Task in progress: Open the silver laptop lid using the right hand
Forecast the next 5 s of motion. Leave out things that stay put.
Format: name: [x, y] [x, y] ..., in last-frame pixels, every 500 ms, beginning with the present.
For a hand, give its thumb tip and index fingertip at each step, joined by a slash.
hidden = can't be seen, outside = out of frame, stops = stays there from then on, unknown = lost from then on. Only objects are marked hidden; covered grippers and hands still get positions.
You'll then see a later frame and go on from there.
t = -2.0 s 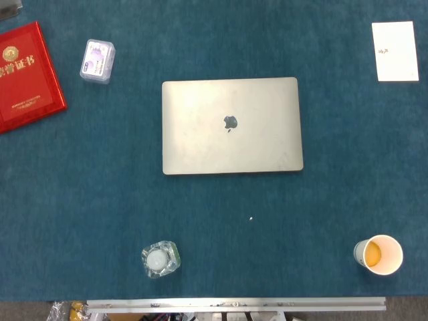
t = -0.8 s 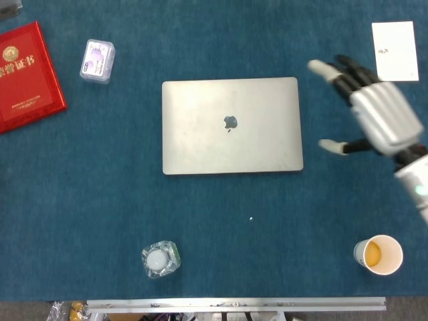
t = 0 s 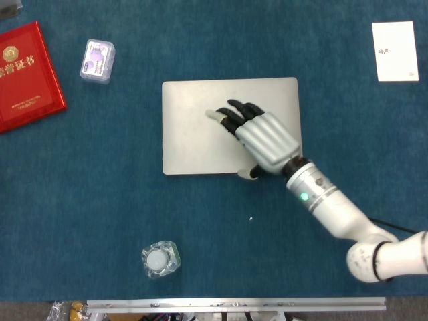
silver laptop: [232, 126] [232, 126] [232, 126] [232, 126] [229, 122] [227, 116] [226, 113] stops
left robot hand: outside outside outside outside outside outside outside [7, 179]/[12, 152] [45, 183]/[55, 154] [84, 188]/[98, 150] [109, 188]/[125, 147]
right robot hand: [239, 173]/[207, 112] [232, 179]/[195, 126] [232, 178]/[195, 127] [231, 176]/[194, 126] [225, 171]/[191, 124] [220, 159]/[187, 116] [220, 148]/[185, 103] [218, 140]/[182, 95] [217, 136]/[181, 90] [217, 133]/[181, 86] [217, 131]/[181, 85]

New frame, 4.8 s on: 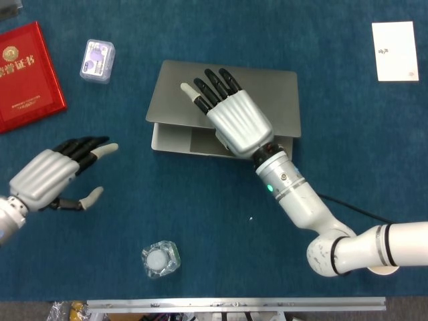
silver laptop: [225, 110] [224, 110] [224, 110] [223, 110] [223, 109] [224, 109] [225, 109] [224, 103] [225, 94] [226, 84] [227, 79]
left robot hand: [101, 189]/[117, 146] [121, 187]/[138, 148] [141, 186]/[157, 148] [154, 183]/[171, 147] [159, 181]/[174, 147] stops
right robot hand: [217, 132]/[181, 85] [216, 131]/[180, 84] [215, 131]/[179, 84] [215, 131]/[178, 85] [214, 130]/[178, 83] [218, 121]/[183, 72] [232, 99]/[202, 45] [252, 69]/[230, 17] [276, 41]/[263, 0] [297, 21]/[291, 0] [316, 7]/[313, 0]

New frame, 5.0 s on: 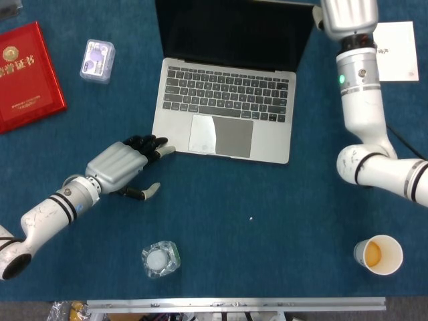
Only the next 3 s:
left robot hand: [158, 184]/[174, 148] [147, 174]/[161, 136] [123, 160]/[137, 119] [48, 137]/[61, 91] [4, 132]/[8, 83] outside outside
right robot hand: [316, 7]/[313, 0] [306, 29]/[301, 0] [314, 48]/[310, 0] [377, 57]/[385, 0] outside outside outside

